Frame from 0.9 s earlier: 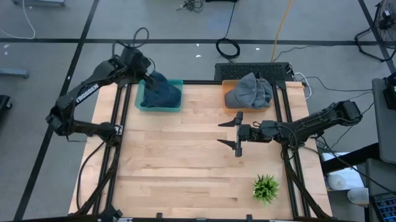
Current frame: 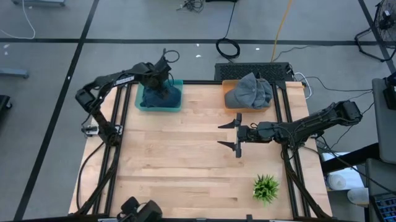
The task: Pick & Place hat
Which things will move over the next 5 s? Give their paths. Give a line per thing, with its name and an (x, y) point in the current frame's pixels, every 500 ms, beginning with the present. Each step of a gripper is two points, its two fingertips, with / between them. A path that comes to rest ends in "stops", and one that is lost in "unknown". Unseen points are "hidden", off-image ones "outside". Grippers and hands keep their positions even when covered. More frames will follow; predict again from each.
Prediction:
robot's left gripper: (153, 86)/(162, 95) (155, 81)/(164, 91) (159, 83)/(164, 98) (150, 101)/(152, 116) (145, 109)/(146, 124) (149, 109)/(152, 122) stops
robot's right gripper: (217, 141)/(218, 128) (217, 140)/(218, 127) (217, 139)/(218, 127) (235, 145)/(234, 133) (244, 142)/(242, 130) (249, 133)/(250, 121) (250, 124)/(253, 114) (248, 129)/(251, 118) (248, 134)/(249, 123) (249, 132)/(250, 121) (249, 132)/(250, 121)

